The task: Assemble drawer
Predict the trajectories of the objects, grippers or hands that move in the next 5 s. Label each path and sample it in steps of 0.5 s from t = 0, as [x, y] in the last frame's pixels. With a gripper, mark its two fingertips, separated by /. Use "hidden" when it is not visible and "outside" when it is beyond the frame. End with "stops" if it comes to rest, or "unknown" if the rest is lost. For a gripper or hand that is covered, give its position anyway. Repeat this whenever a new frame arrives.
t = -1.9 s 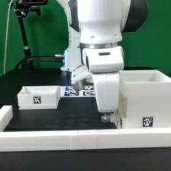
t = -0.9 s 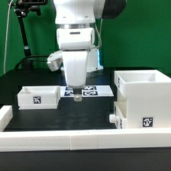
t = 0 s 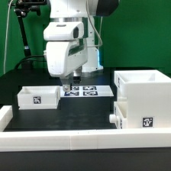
white drawer with knob: [39, 97] [39, 97] [39, 97] [39, 97] [39, 97] [39, 97] [39, 97] [42, 97] [47, 91] [52, 84] [55, 84]
robot gripper: [67, 91]/[77, 83] [56, 88]/[76, 83] [46, 88]/[73, 85] [43, 90]/[70, 89] [42, 93]/[68, 93] [45, 98]/[70, 98] [52, 99]/[68, 99] [58, 99]/[64, 99] [64, 93]/[68, 93] [71, 86]/[74, 85] [71, 85]/[75, 84]

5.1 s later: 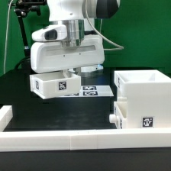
white drawer with knob: [55, 84] [60, 86] [63, 86] [70, 92] [75, 96] [78, 99] [91, 100] [99, 101] [99, 101] [100, 100] [99, 98]
robot gripper: [71, 85]/[75, 84] [70, 84]/[72, 83] [68, 84]/[70, 82] [71, 89]/[72, 88] [74, 93]/[75, 92] [77, 96]/[78, 94] [87, 98]/[87, 96] [93, 99]/[93, 97] [94, 98]/[94, 97] [94, 98]/[94, 96] [93, 96]/[93, 95]

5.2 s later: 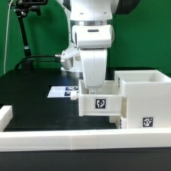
white drawer with knob: [99, 98] [98, 98] [99, 99] [99, 101] [99, 102] [98, 102] [100, 101] [102, 100] [104, 100] stops
robot gripper: [92, 96]/[92, 94] [91, 96]/[91, 94] [91, 97]/[90, 95] [92, 98]/[92, 96] [94, 100]/[93, 98] [93, 100]/[93, 98] [95, 99]/[94, 97] [96, 98]/[96, 96] [97, 97]/[97, 95] [98, 97]/[98, 96] [99, 98]/[98, 96]

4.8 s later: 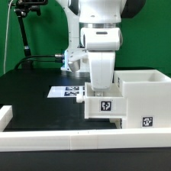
white drawer with knob: [105, 100] [105, 100] [104, 100] [105, 101] [106, 101] [108, 101] stops
robot gripper: [99, 98]/[98, 96] [98, 98]/[97, 96] [97, 98]/[96, 96] [97, 99]/[96, 97] [98, 99]/[96, 97] [102, 99]/[101, 98] [102, 101]/[100, 96] [99, 90]/[97, 80] [82, 87]/[82, 77] [70, 94]/[73, 83] [66, 103]/[69, 90]

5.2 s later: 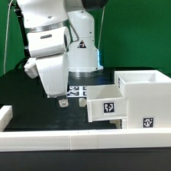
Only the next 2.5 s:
white drawer with knob: [107, 102] [112, 102] [123, 100] [135, 100] [141, 100] [140, 100]
robot gripper: [64, 107]/[68, 92] [78, 106]/[83, 90] [89, 106]/[96, 89] [101, 105]/[105, 89] [98, 102]/[101, 87] [80, 96]/[90, 83]

